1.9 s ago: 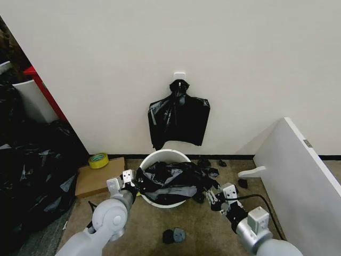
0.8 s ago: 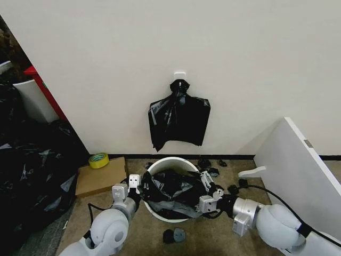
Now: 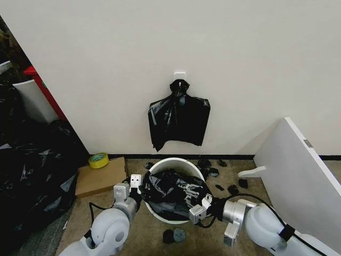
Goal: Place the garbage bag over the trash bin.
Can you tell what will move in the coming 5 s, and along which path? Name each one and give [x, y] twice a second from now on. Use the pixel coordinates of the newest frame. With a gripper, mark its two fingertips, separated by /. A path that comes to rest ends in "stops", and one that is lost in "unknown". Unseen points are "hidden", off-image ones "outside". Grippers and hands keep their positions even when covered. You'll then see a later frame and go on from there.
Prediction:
black garbage bag: [175, 194] [177, 198] [182, 193] [187, 199] [189, 205] [186, 203] [180, 199] [174, 194] [173, 190] [175, 192] [177, 192]
white-rimmed green trash bin: [175, 191] [175, 195] [176, 207] [181, 214] [185, 216] [183, 213] [178, 208] [173, 202] [172, 197] stops
robot's left gripper: [150, 180]/[150, 180] [150, 180]/[151, 180] [154, 184]/[154, 184] [161, 187]/[161, 187] [162, 185]/[162, 185] [159, 186]/[159, 187] [153, 187]/[153, 187] [147, 185]/[148, 185] [147, 182]/[147, 182] stops
robot's right gripper: [173, 186]/[174, 190] [178, 185]/[178, 185] [185, 152]/[185, 152] [197, 158]/[197, 158] [205, 176]/[205, 177] [210, 173]/[207, 177] [232, 161]/[218, 168] [232, 168]/[213, 168] [218, 176]/[196, 181] [209, 182]/[196, 187] [205, 190]/[205, 190]

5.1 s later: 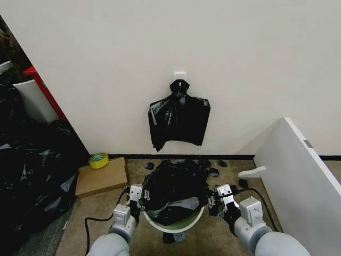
black garbage bag: [177, 192] [178, 186] [179, 185] [178, 185] [174, 181] [170, 177] [178, 190] [184, 196] [185, 193] [183, 188] [182, 182]
white-rimmed green trash bin: [174, 198] [173, 193] [173, 192] [172, 191] [170, 186] [167, 181] [176, 193] [181, 200] [182, 197] [182, 191] [181, 184]
robot's left gripper: [148, 182]/[149, 182] [146, 178]/[147, 178] [147, 180]/[147, 180] [146, 175]/[147, 174] [145, 174]/[145, 174] [142, 174]/[143, 174] [150, 178]/[150, 178] [156, 181]/[157, 181] [157, 181]/[157, 181] [155, 179]/[155, 179] [155, 176]/[155, 176]
robot's right gripper: [205, 190]/[205, 190] [212, 187]/[212, 187] [219, 188]/[219, 188] [209, 208]/[209, 208] [202, 208]/[202, 208] [220, 198]/[207, 203] [208, 188]/[188, 206] [193, 202]/[183, 214] [189, 211]/[188, 213] [184, 209]/[184, 210] [176, 227]/[176, 227]

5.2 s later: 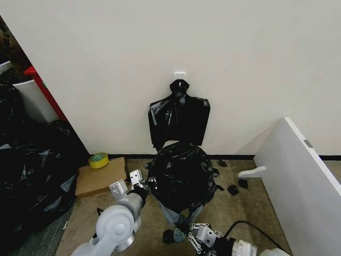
black garbage bag: [181, 180] [180, 179] [179, 177] [175, 177] [175, 183] [178, 189] [181, 191] [184, 192] [186, 192] stops
white-rimmed green trash bin: [181, 182] [180, 181] [180, 180] [175, 180] [175, 185] [178, 188] [182, 189] [185, 189] [187, 189] stops
robot's left gripper: [156, 175]/[156, 175] [156, 176]/[157, 176] [156, 178]/[156, 178] [149, 175]/[149, 175] [149, 173]/[150, 173] [151, 172]/[152, 172] [155, 170]/[156, 170] [159, 169]/[159, 169] [160, 168]/[161, 168] [165, 169]/[165, 169] [165, 169]/[166, 169]
robot's right gripper: [176, 225]/[176, 226] [180, 215]/[180, 215] [185, 219]/[185, 219] [190, 218]/[183, 231] [194, 191]/[181, 213] [221, 144]/[217, 143] [215, 158]/[209, 160] [209, 158]/[206, 159] [208, 161]/[208, 161] [208, 157]/[208, 157] [213, 159]/[212, 159]

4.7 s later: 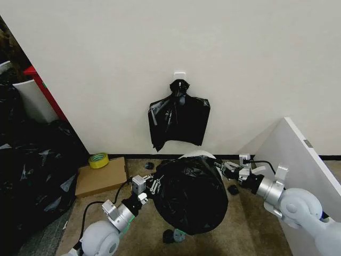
black garbage bag: [190, 195] [187, 190] [184, 187] [186, 190] [193, 196] [193, 201] [194, 203] [194, 204] stops
white-rimmed green trash bin: [191, 192] [187, 189] [184, 188] [186, 191] [192, 198] [193, 202] [194, 204] [194, 205] stops
robot's left gripper: [165, 168]/[166, 168] [165, 169]/[165, 169] [157, 169]/[157, 169] [160, 180]/[160, 180] [165, 183]/[166, 183] [166, 184]/[166, 184] [166, 185]/[166, 185] stops
robot's right gripper: [210, 159]/[210, 159] [218, 154]/[215, 155] [230, 142]/[219, 142] [191, 178]/[187, 179] [185, 197]/[185, 197] [184, 186]/[184, 186] [184, 189]/[184, 189] [185, 191]/[185, 191] [183, 188]/[183, 188] [180, 183]/[180, 183] [186, 194]/[186, 194]

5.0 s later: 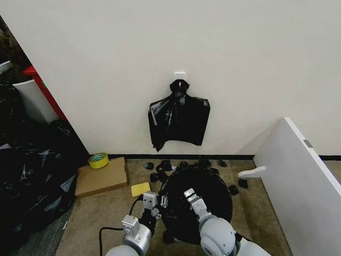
black garbage bag: [196, 205] [197, 207] [196, 210] [192, 207] [185, 200] [178, 194] [178, 193] stops
white-rimmed green trash bin: [196, 206] [197, 209] [196, 211] [192, 208] [185, 203] [178, 197] stops
robot's left gripper: [168, 186]/[168, 186] [167, 188]/[168, 188] [168, 188]/[168, 188] [167, 186]/[167, 186] [159, 187]/[159, 187] [154, 191]/[155, 191] [147, 190]/[158, 186] [140, 194]/[159, 189] [132, 178]/[154, 179] [110, 175]/[136, 176] [98, 178]/[127, 179]
robot's right gripper: [186, 194]/[186, 194] [188, 190]/[188, 190] [185, 190]/[185, 190] [182, 187]/[182, 187] [188, 175]/[181, 179] [200, 170]/[180, 179] [202, 173]/[180, 181] [203, 174]/[181, 182] [219, 163]/[195, 167] [240, 175]/[213, 176] [239, 179]/[211, 180]

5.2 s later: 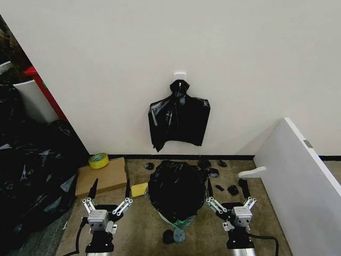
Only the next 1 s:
robot's left gripper: [98, 181]/[128, 181] [94, 183]/[123, 182] [97, 188]/[125, 188]
robot's right gripper: [239, 179]/[211, 180] [251, 181]/[223, 181] [253, 179]/[225, 180]

